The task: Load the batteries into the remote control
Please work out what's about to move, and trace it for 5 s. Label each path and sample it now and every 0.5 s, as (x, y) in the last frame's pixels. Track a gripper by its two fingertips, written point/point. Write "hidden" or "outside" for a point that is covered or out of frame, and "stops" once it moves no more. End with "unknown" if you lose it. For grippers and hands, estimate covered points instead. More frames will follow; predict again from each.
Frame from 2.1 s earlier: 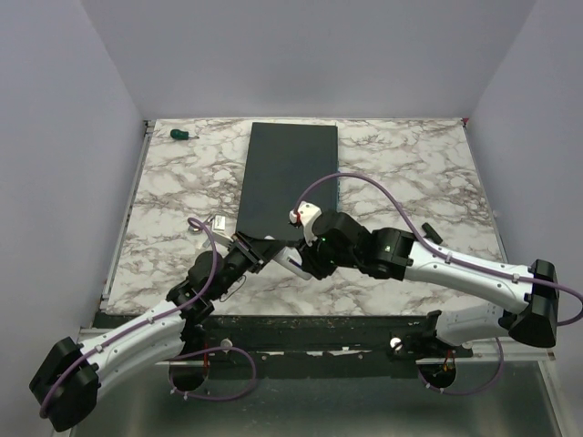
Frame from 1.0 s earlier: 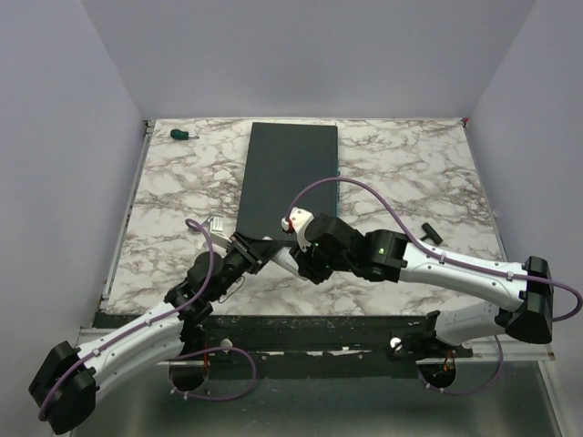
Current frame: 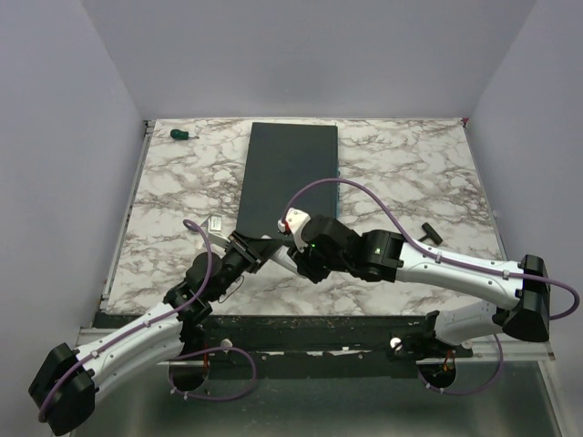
robot's right gripper: (300, 269)/(305, 261) (299, 269)/(305, 260) (296, 268)/(303, 257) (293, 268)/(303, 252) (289, 260)/(304, 243) (322, 263)/(339, 261) (322, 261)/(334, 263) (320, 260)/(330, 260) (312, 258)/(320, 259) (307, 255)/(314, 256) (304, 255)/(309, 256)

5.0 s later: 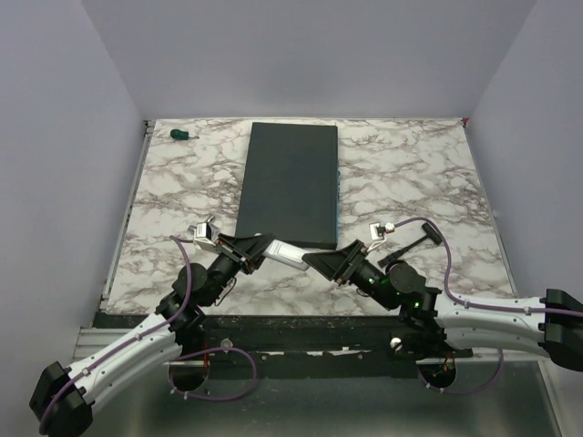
white remote control: (281, 252) (281, 252) (281, 252) (281, 252) (281, 252) (281, 252) (281, 252) (278, 247) (281, 250) (284, 257) (287, 264)
robot's left gripper: (274, 237)/(273, 234) (273, 237)/(272, 234) (273, 237)/(272, 234) (273, 236)/(272, 234) (273, 237)/(272, 234) (273, 237)/(272, 234) (273, 236)/(271, 234) (272, 234)/(271, 232) (274, 234)/(274, 232) (276, 238)/(276, 237) (288, 248)/(288, 250)
robot's right gripper: (304, 255)/(309, 256) (304, 254)/(306, 255) (302, 256)/(304, 257) (300, 256)/(302, 257) (299, 257)/(301, 258) (299, 256)/(301, 257) (299, 256)/(300, 257) (298, 255)/(299, 256) (296, 252)/(304, 253) (299, 255)/(312, 249) (292, 279)/(300, 265)

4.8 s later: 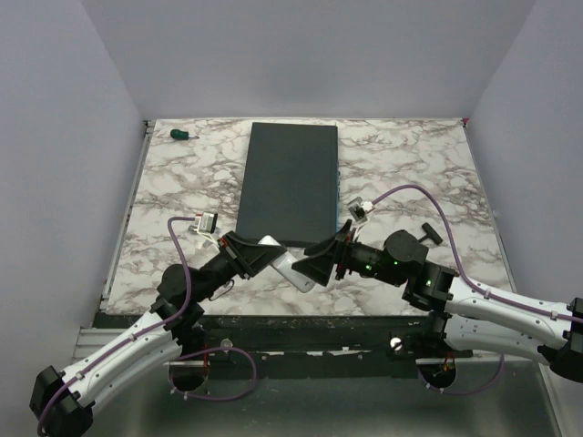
white remote control: (286, 264) (288, 263) (291, 257) (301, 246) (326, 223) hidden hidden hidden hidden (312, 210) (312, 210)
robot's left gripper: (284, 245)/(284, 246) (288, 248)/(288, 250) (288, 249)/(288, 251) (283, 237)/(290, 248) (252, 245)/(272, 244) (241, 254)/(262, 251) (240, 254)/(260, 252) (239, 255)/(259, 254) (240, 256)/(260, 254) (232, 260)/(255, 257) (226, 260)/(249, 258)
robot's right gripper: (293, 265)/(304, 251) (294, 286)/(298, 275) (294, 286)/(295, 282) (301, 269)/(303, 265) (323, 239)/(330, 237) (314, 227)/(320, 223) (318, 226)/(323, 221) (313, 224)/(322, 216) (301, 226)/(318, 214) (301, 235)/(329, 219) (338, 265)/(360, 252)

